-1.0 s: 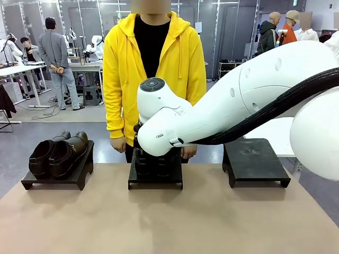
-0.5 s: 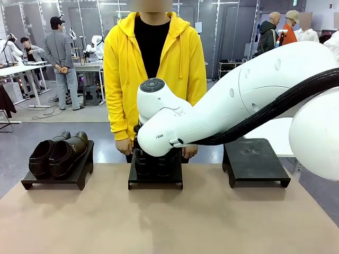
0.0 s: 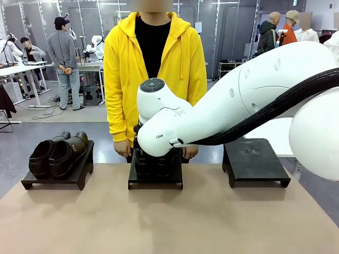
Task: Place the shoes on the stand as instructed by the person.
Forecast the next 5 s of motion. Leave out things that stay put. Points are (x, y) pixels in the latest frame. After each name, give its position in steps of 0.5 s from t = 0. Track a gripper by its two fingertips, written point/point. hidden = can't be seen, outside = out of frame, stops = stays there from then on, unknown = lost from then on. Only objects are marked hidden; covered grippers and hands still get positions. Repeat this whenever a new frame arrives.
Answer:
robot's right gripper: (164, 154)/(143, 152) (163, 149)/(141, 146) (182, 141)/(158, 131) (223, 151)/(205, 129) (246, 174)/(234, 147) (246, 175)/(233, 147) (250, 174)/(238, 146) (304, 177)/(301, 147) (333, 189)/outside stops

